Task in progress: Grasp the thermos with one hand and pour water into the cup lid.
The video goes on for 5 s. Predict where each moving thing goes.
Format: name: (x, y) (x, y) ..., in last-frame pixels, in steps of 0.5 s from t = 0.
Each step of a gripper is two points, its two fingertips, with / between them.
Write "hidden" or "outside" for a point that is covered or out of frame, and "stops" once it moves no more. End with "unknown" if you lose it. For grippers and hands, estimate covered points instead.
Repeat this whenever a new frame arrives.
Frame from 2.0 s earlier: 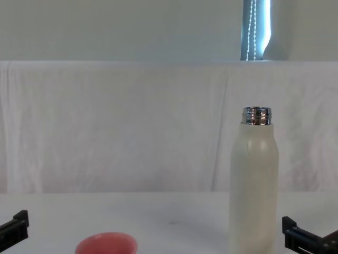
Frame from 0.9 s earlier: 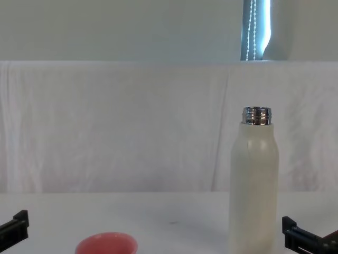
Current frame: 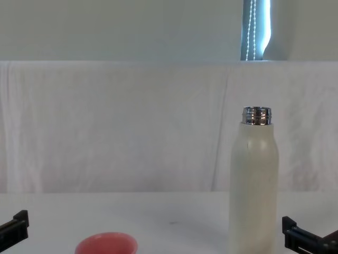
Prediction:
robot's right gripper: (285, 216)/outside (285, 216)/outside (285, 216)/outside (283, 216)/(337, 209) (273, 214)/(324, 206) (262, 203)/(309, 192) (258, 194)/(303, 187) (249, 198)/(291, 190) (243, 206)/(284, 196) (240, 205)/(281, 197) (239, 201)/(280, 195)

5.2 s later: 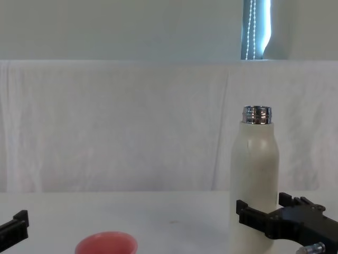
cream thermos with steel neck: (255, 188) (253, 188) (254, 188) (255, 188) (256, 187) (257, 187) (256, 186) (253, 180) (252, 171) (252, 172) (248, 173)
robot's right gripper: (238, 200)/(279, 194) (233, 198)/(273, 192) (230, 198)/(269, 192) (228, 195)/(267, 190) (230, 194)/(267, 190) (230, 194)/(267, 190) (230, 195)/(267, 190) (226, 187)/(263, 179) (227, 185)/(263, 169) (234, 189)/(268, 165) (226, 195)/(257, 163)

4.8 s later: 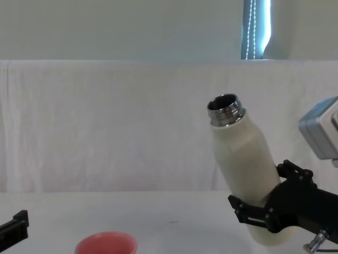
cream thermos with steel neck: (250, 174) (243, 171) (241, 172) (232, 170) (227, 175) (222, 181) (217, 184) (211, 188) (205, 189) (198, 189) (192, 194)
robot's right gripper: (229, 195)/(262, 165) (224, 193)/(256, 161) (222, 195)/(254, 162) (215, 194)/(246, 160) (207, 197)/(235, 160) (213, 207)/(239, 166) (214, 212)/(236, 168) (208, 214)/(228, 170) (199, 211)/(219, 166) (197, 211)/(214, 165) (196, 216)/(209, 169)

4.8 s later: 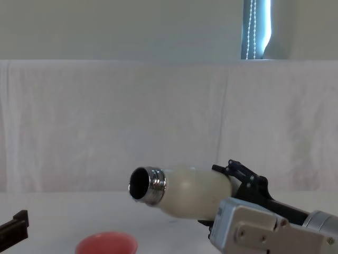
cream thermos with steel neck: (195, 193) (187, 194) (181, 195) (175, 195) (173, 196) (171, 197) (170, 197) (169, 198) (170, 198) (172, 198) (171, 201)
robot's right gripper: (197, 215)/(211, 168) (191, 215)/(204, 168) (186, 214)/(198, 167) (181, 214)/(192, 167) (179, 214)/(189, 166) (177, 214)/(185, 166) (175, 213)/(183, 165) (173, 212)/(179, 165) (175, 211)/(181, 164) (177, 212)/(183, 165) (177, 216)/(183, 168)

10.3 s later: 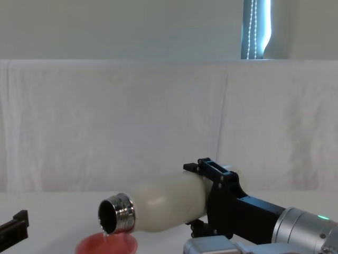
cream thermos with steel neck: (172, 201) (172, 202) (172, 202) (172, 202) (172, 202) (172, 202) (172, 203) (172, 202) (171, 194) (174, 176) (193, 164)
robot's right gripper: (177, 214)/(183, 167) (177, 215)/(183, 167) (177, 215)/(183, 168) (177, 214)/(183, 167) (177, 214)/(183, 167) (177, 214)/(182, 167) (177, 215)/(182, 167) (177, 214)/(182, 167) (177, 209)/(185, 161) (175, 197)/(191, 148) (193, 192)/(216, 147)

